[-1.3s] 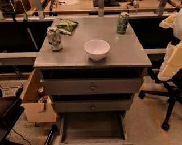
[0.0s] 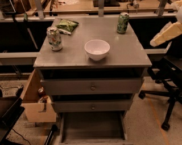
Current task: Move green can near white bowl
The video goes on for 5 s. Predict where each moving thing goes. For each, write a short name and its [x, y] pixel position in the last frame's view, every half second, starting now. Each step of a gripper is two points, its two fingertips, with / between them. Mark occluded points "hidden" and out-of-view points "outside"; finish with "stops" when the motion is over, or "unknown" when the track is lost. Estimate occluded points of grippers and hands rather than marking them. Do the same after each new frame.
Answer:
robot gripper with yellow padded fingers: [152, 44]/[169, 24] [152, 37]/[166, 22] [151, 30]/[164, 21] [148, 25]/[158, 19] [135, 22]/[144, 17] [124, 20]/[131, 15] [118, 22]/[125, 17] [116, 23]/[122, 17] [116, 22]/[120, 17] stops

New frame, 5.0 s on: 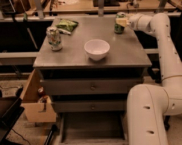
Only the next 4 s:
green can: [120, 23] [121, 21] [127, 18] [139, 14] [140, 27] [133, 44] [130, 48] [129, 48] [127, 49]
robot gripper with yellow padded fingers: [117, 21]/[119, 16] [117, 19]/[120, 15] [124, 15]/[127, 10] [137, 12]/[140, 6] [139, 25]/[142, 18] [133, 43]/[135, 34] [129, 47]/[131, 38] [128, 48]/[130, 38] [127, 48]/[129, 39]

